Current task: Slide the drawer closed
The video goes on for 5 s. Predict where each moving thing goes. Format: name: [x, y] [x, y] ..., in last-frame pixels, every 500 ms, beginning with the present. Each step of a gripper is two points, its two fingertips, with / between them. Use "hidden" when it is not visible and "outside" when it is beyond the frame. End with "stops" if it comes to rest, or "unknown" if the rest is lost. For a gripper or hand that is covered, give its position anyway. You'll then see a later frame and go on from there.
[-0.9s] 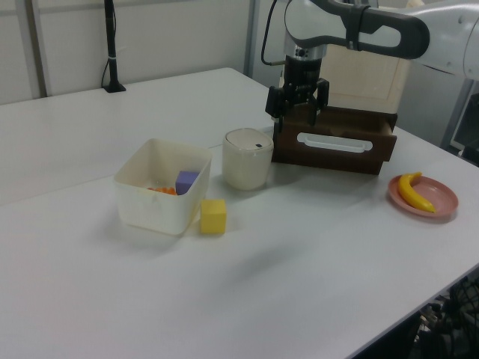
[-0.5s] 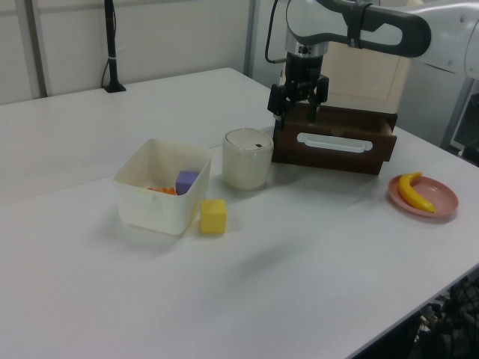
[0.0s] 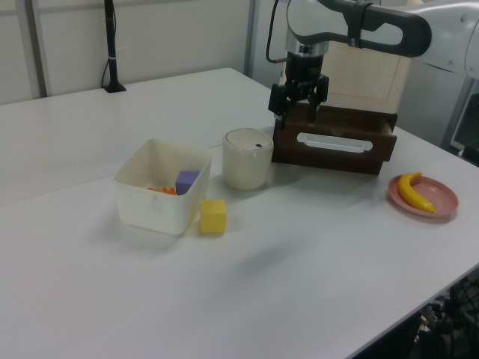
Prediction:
brown drawer with white handle: [335, 133] [335, 133] [335, 133] [335, 133] [336, 132] [336, 126] [336, 120] stops
gripper: [309, 121]/[282, 128] [301, 127]/[289, 131] [298, 130]/[298, 130] [321, 149]/[321, 149] [330, 159]/[329, 159] [338, 145]/[338, 145] [339, 139]/[339, 139] [334, 139]/[334, 139] [302, 141]/[302, 141] [298, 132]/[296, 132] [317, 120]/[301, 125]

